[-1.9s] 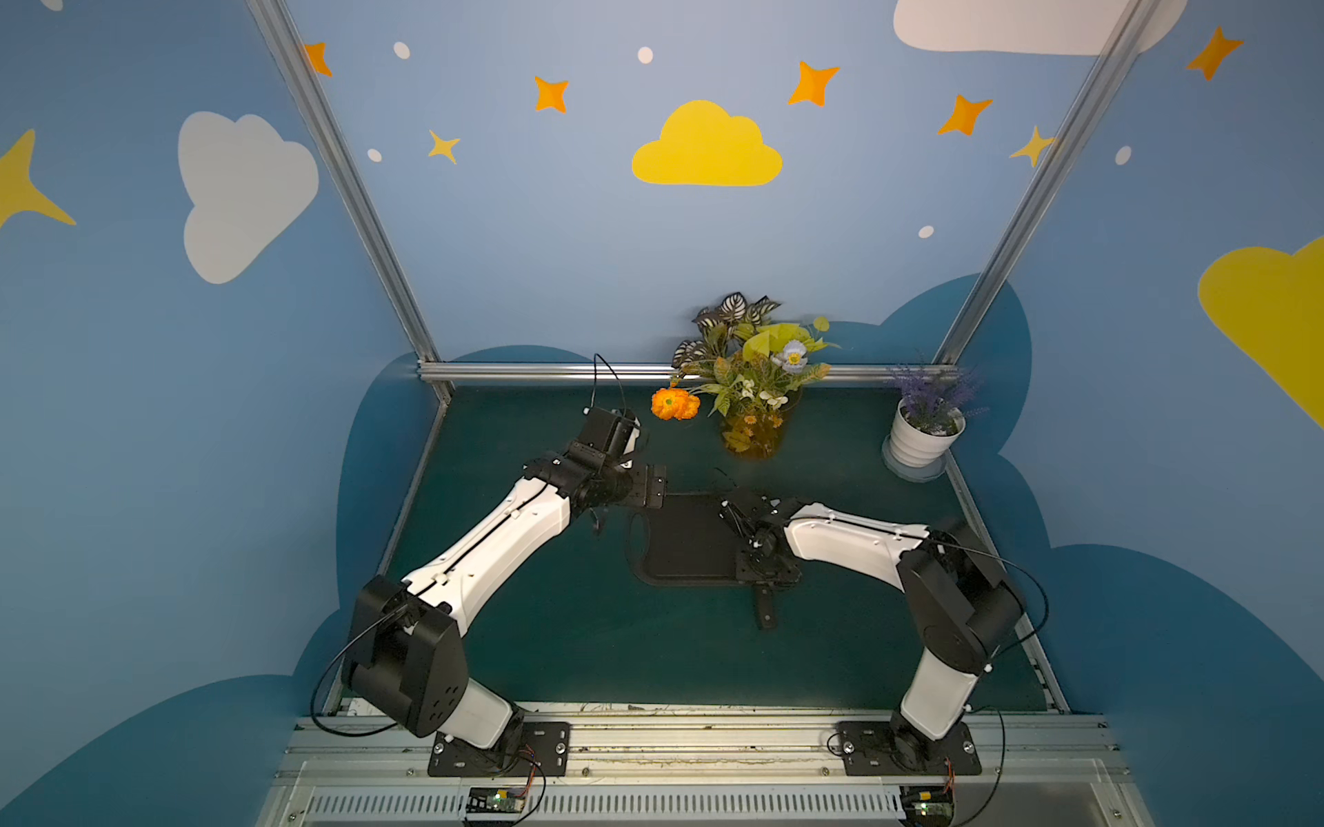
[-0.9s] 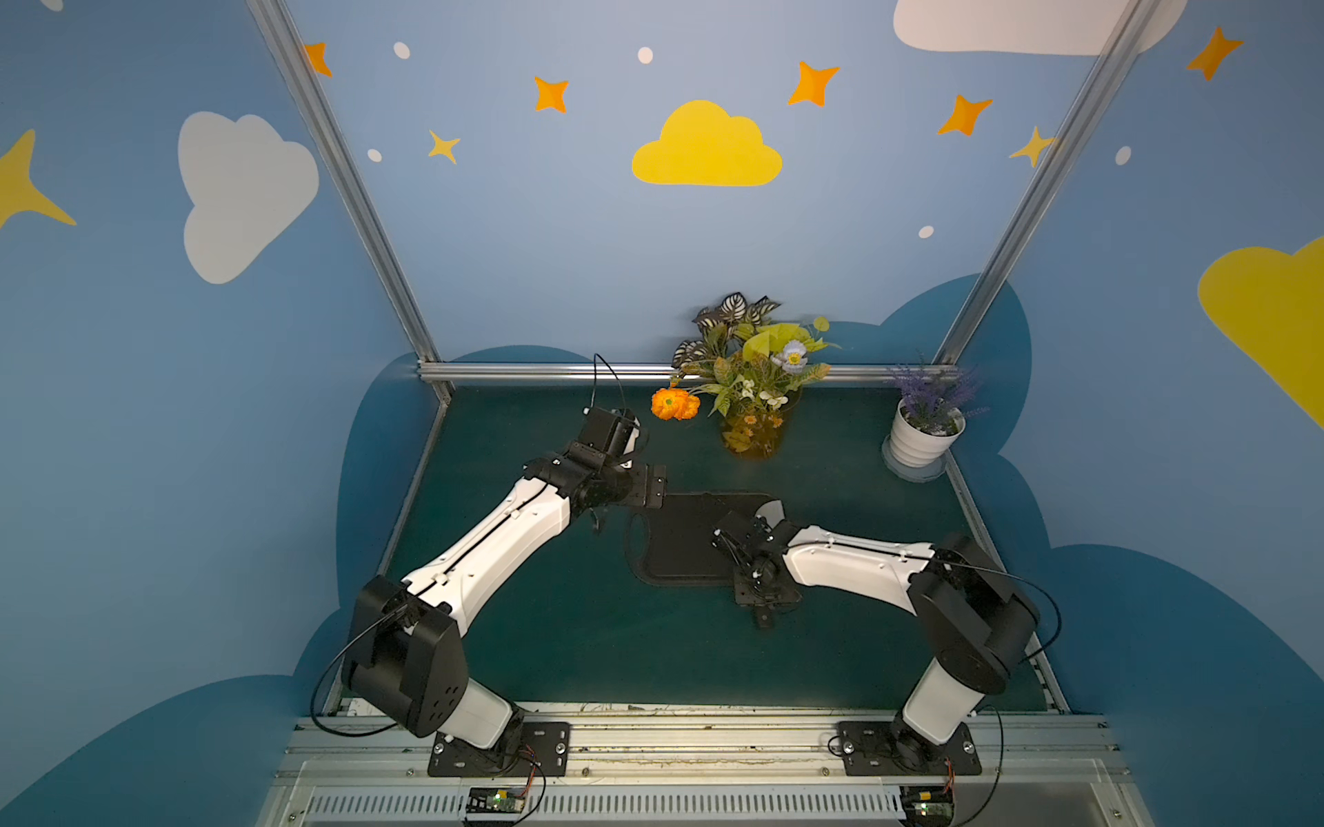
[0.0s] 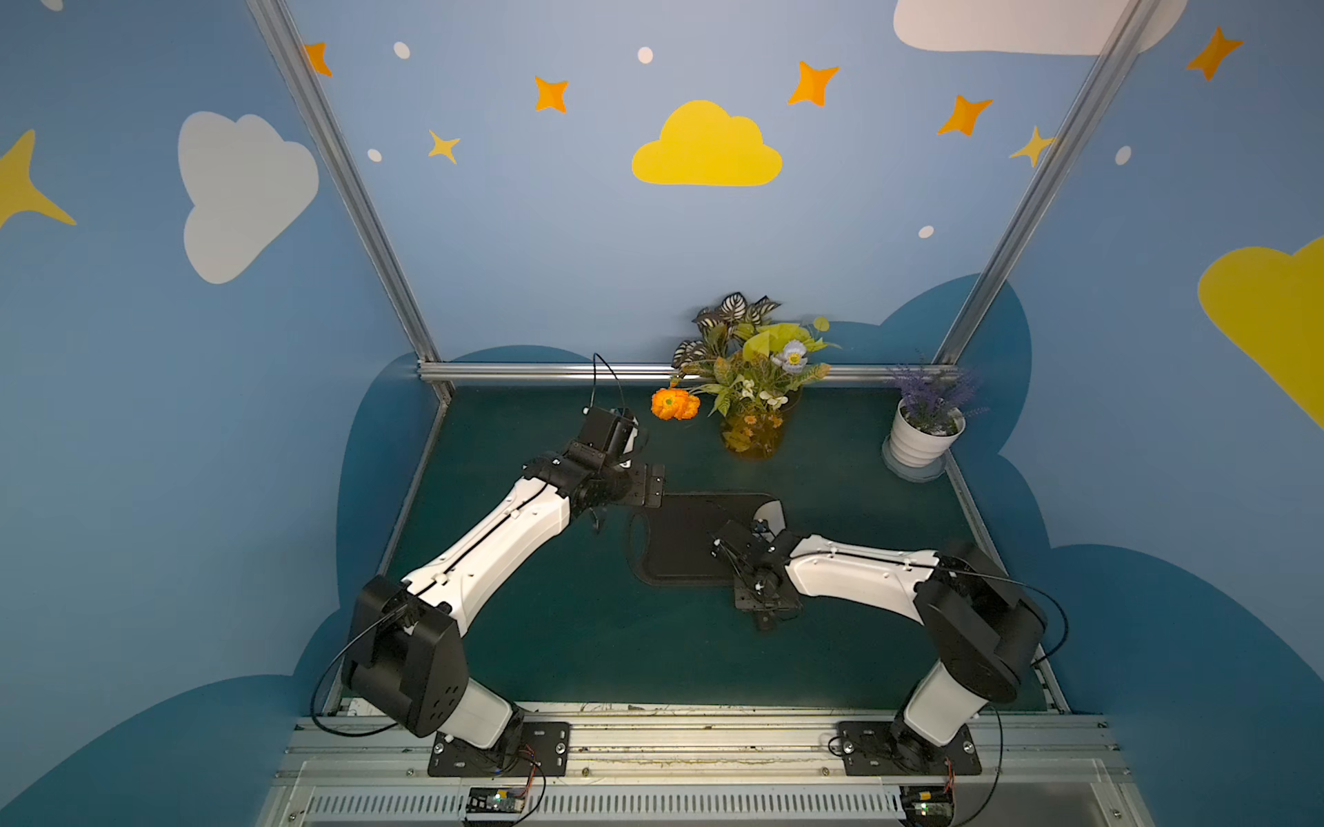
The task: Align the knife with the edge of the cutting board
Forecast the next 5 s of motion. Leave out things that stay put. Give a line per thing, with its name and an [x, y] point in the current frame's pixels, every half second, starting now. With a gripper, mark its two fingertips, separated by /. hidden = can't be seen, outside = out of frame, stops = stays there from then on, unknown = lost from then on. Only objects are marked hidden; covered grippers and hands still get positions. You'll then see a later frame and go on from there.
left gripper: [619, 428]/[635, 432] [616, 426]/[633, 430] [615, 426]/[631, 430] [614, 426]/[631, 430] [614, 426]/[631, 430] [613, 424]/[629, 428] [607, 422]/[624, 426] [581, 412]/[598, 416] [554, 407]/[571, 409] [513, 432]/[530, 432] [505, 436]/[521, 436]
right gripper: [739, 573]/[751, 560] [741, 575]/[753, 562] [742, 576]/[755, 564] [743, 577]/[755, 564] [743, 577]/[755, 564] [743, 575]/[755, 563] [748, 550]/[760, 537] [807, 504]/[821, 493] [871, 447]/[887, 440] [914, 436]/[931, 434] [921, 449]/[937, 447]

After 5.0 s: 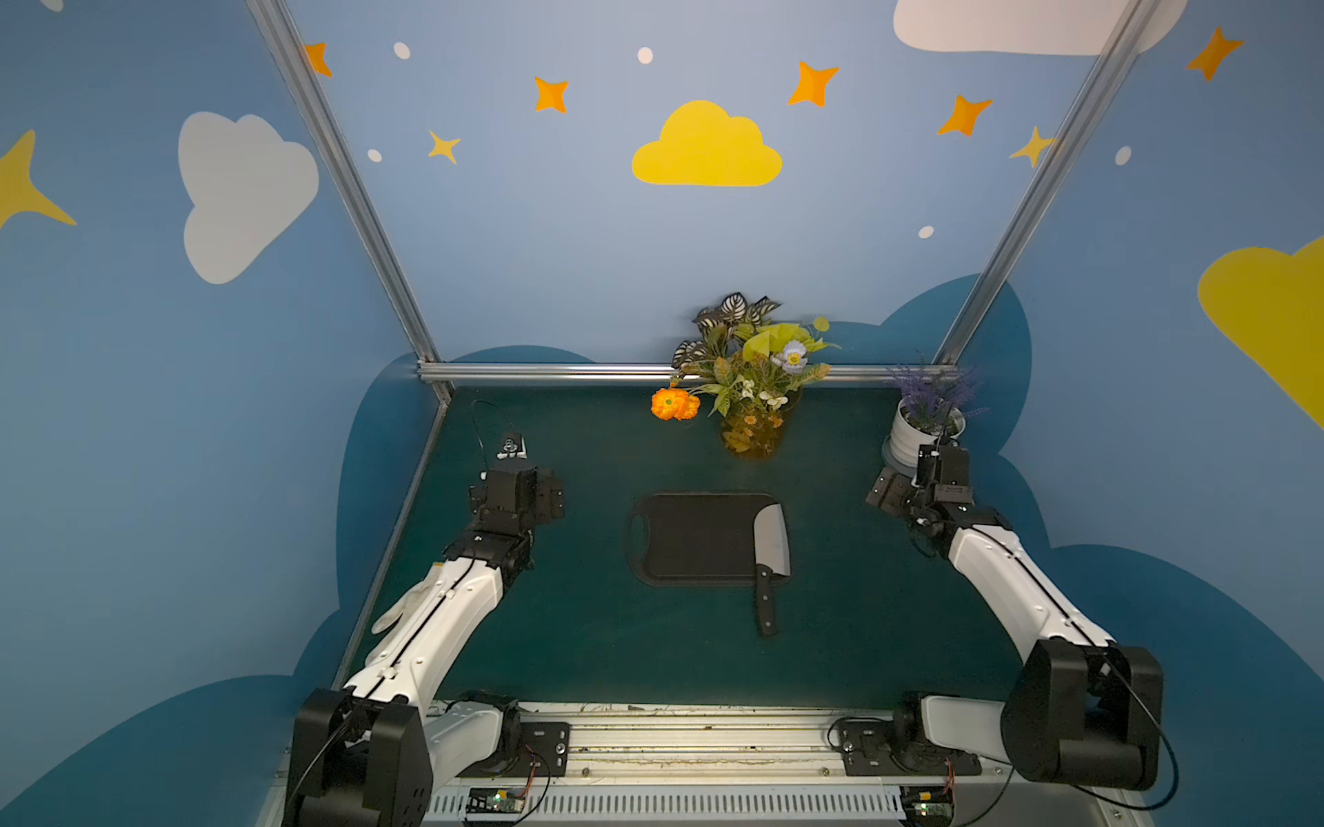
left gripper: [505, 436]/[521, 436] [519, 453]/[536, 453] [522, 464]/[539, 464] [525, 470]/[542, 470] [537, 473]/[554, 475] stops
right gripper: [921, 449]/[937, 447] [922, 450]/[940, 450] [924, 460]/[941, 463] [924, 468]/[940, 472] [918, 471]/[934, 475] [907, 469]/[924, 473] [889, 469]/[906, 472] stops

